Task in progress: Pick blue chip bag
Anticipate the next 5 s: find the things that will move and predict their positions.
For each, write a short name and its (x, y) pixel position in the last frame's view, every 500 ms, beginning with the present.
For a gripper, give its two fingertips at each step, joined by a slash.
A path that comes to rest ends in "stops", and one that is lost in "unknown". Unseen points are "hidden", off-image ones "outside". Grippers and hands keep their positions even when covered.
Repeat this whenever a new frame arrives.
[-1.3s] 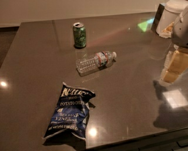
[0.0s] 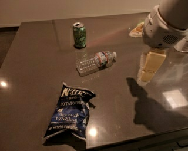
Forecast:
blue chip bag: (70, 111) (70, 111) (70, 111) (70, 111) (70, 111) (70, 112) (71, 112) (75, 111) (79, 101) (80, 88) (76, 77)
robot gripper: (130, 35)/(141, 84) (111, 43)/(128, 92) (92, 52)/(115, 100) (79, 66)/(110, 110) (71, 77)/(105, 117) (68, 86)/(97, 119) (74, 93)/(90, 112) (82, 96)/(87, 104) (86, 86)/(91, 92) (90, 72)/(94, 78) (88, 61)/(93, 67)

